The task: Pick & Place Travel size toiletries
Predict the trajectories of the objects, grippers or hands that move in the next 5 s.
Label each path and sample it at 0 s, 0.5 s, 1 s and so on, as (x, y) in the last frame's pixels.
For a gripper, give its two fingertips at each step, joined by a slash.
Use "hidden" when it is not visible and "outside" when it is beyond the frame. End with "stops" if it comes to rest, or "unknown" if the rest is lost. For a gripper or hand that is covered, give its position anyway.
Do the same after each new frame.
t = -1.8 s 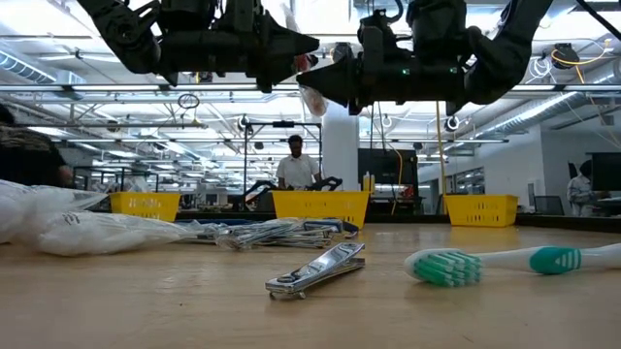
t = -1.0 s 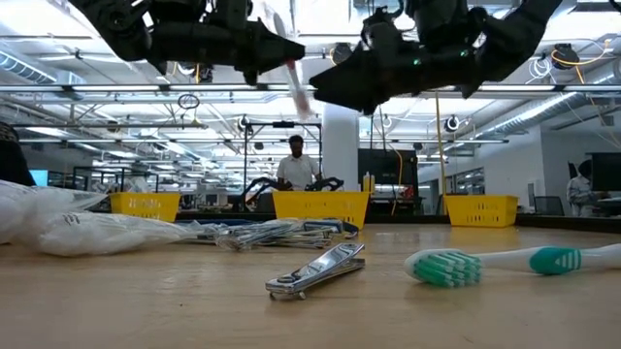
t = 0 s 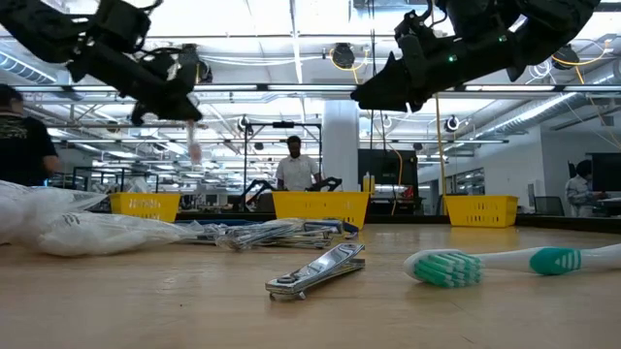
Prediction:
red toothbrush in clear wrapper: (191, 116) (158, 136) (124, 155) (121, 161) (125, 165) (126, 177) (120, 202) (120, 202) (119, 203) (115, 207) (131, 180)
robot's left gripper: (201, 118)/(201, 117) (147, 144)/(147, 144) (130, 149)/(138, 148) (126, 146)/(150, 144) (128, 141)/(155, 137) (156, 118)/(178, 110) (178, 126)/(194, 117) (116, 181)/(140, 179) (94, 199)/(121, 204) (101, 211)/(123, 216) (131, 206)/(132, 206)

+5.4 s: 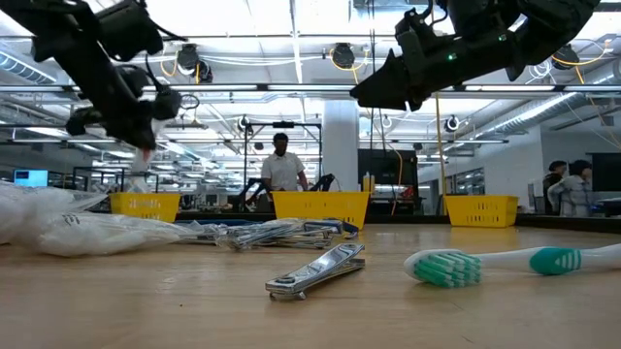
red toothbrush in clear wrapper: (144, 159) (140, 169) (136, 195) stops
green and white toothbrush: (543, 262) (543, 262) (543, 262) (543, 262) (543, 262) (543, 262) (488, 241) (353, 48) (320, 33) (308, 36) (307, 36)
robot's left gripper: (153, 148)/(154, 148) (146, 150)/(152, 149) (139, 174)/(155, 173) (197, 121)/(209, 114) (214, 104)/(223, 95) (214, 105)/(223, 94) (214, 105)/(223, 94) (235, 98)/(241, 89) (287, 61)/(284, 52) (303, 27)/(301, 13) (320, 35)/(320, 25)
robot's right gripper: (349, 95)/(355, 104) (349, 95)/(355, 104) (350, 97)/(356, 106) (376, 109)/(368, 122) (542, 157)/(482, 173) (597, 297)/(535, 284) (500, 240)/(497, 240) (346, 43)/(346, 43) (310, 60)/(310, 61) (309, 48)/(309, 48) (309, 49)/(309, 50)

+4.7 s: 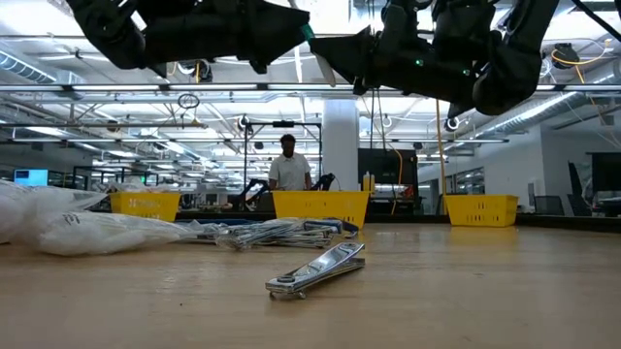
green and white toothbrush: (308, 34) (307, 38) (245, 55) (167, 137) (154, 168) (148, 191) hidden hidden hidden hidden hidden
robot's left gripper: (313, 32)/(312, 18) (319, 31)/(319, 30) (257, 67)/(258, 67) (174, 141)/(175, 141) (156, 171)/(159, 171) (150, 188)/(159, 188) (147, 175)/(173, 173) (190, 104)/(207, 91) (207, 103)/(221, 88) (218, 112)/(233, 100) (220, 110)/(233, 98)
robot's right gripper: (309, 47)/(309, 48) (308, 51)/(308, 52) (305, 73)/(308, 83) (306, 72)/(309, 83) (306, 71)/(309, 83) (306, 72)/(309, 83) (306, 70)/(308, 81) (305, 88)/(305, 96) (340, 190)/(333, 190) (343, 201)/(334, 197) (349, 238)/(339, 232)

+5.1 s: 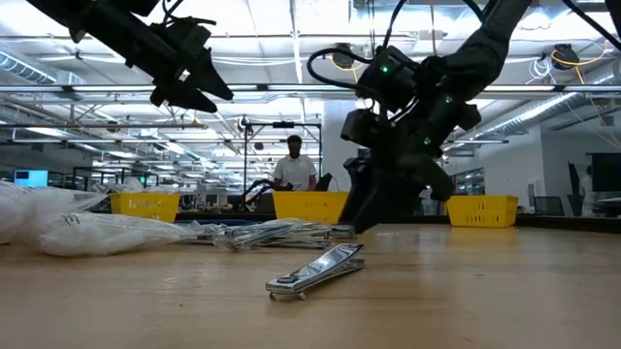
blue disposable razor: (332, 229) (342, 232) (344, 232) (347, 232) (356, 221) (354, 170) (361, 132) hidden hidden hidden hidden
clear-wrapped metal tools: (266, 234) (250, 234) (247, 234) stops
robot's right gripper: (359, 245)/(349, 239) (392, 261)/(385, 259) (406, 269)/(392, 265) (396, 258)/(385, 254) (394, 260)/(386, 256) (389, 230)/(388, 229) (363, 120)/(362, 121) (454, 149)/(456, 149) (480, 183)/(483, 182) (484, 183)/(490, 182) (456, 175)/(472, 175)

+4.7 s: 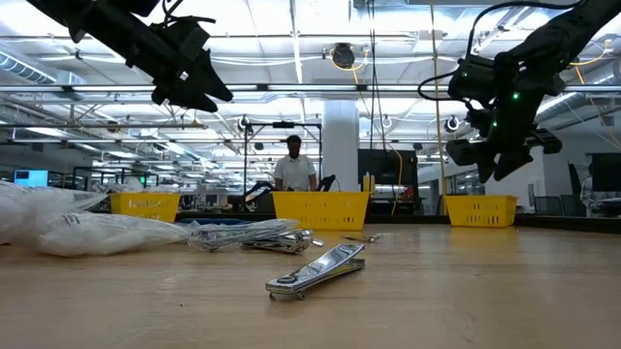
blue disposable razor: (202, 226) (202, 226) (202, 226) (200, 226) (194, 226) (206, 191) (245, 105) (284, 19) (324, 32) (349, 41) (346, 35)
robot's left gripper: (220, 109)/(233, 99) (208, 135)/(211, 123) (198, 202)/(190, 204) (192, 226)/(186, 225) (171, 234)/(171, 240) (165, 238)/(168, 240) (207, 181)/(207, 181) (301, 7)/(301, 7) (342, 25)/(342, 25) (365, 27)/(365, 26) (359, 30)/(359, 29)
robot's right gripper: (481, 183)/(493, 182) (420, 147)/(433, 151) (388, 104)/(396, 112) (385, 101)/(393, 109) (388, 108)/(396, 116) (388, 106)/(396, 115) (388, 106)/(395, 115) (376, 38)/(375, 52) (364, 1)/(362, 16) (352, 6)/(351, 20) (351, 7)/(351, 21)

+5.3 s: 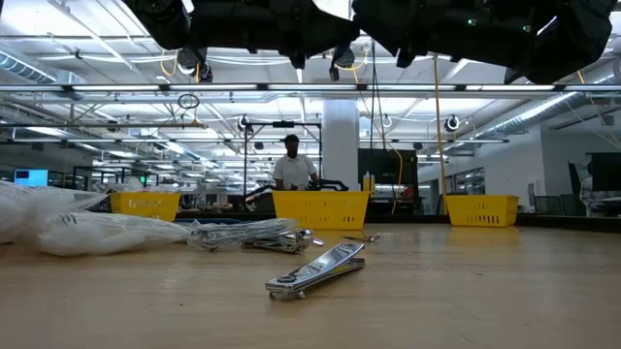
blue disposable razor: (344, 41) (344, 45) (376, 109) (460, 171) (467, 179) hidden hidden hidden hidden hidden hidden
robot's left gripper: (359, 31)/(359, 30) (358, 36)/(359, 32) (301, 33)/(311, 20) (270, 82)/(282, 75) (270, 87)/(282, 83) (261, 99)/(271, 96) (217, 173)/(221, 162) (216, 235)/(217, 233) (187, 229)/(188, 230) (197, 224)/(197, 229) (210, 208)/(213, 214)
robot's right gripper: (351, 9)/(351, 19) (350, 19)/(350, 20) (369, 104)/(371, 104) (450, 162)/(452, 161) (458, 168)/(467, 165) (431, 155)/(450, 154) (383, 87)/(390, 98) (381, 77)/(388, 89) (382, 79)/(388, 91) stops

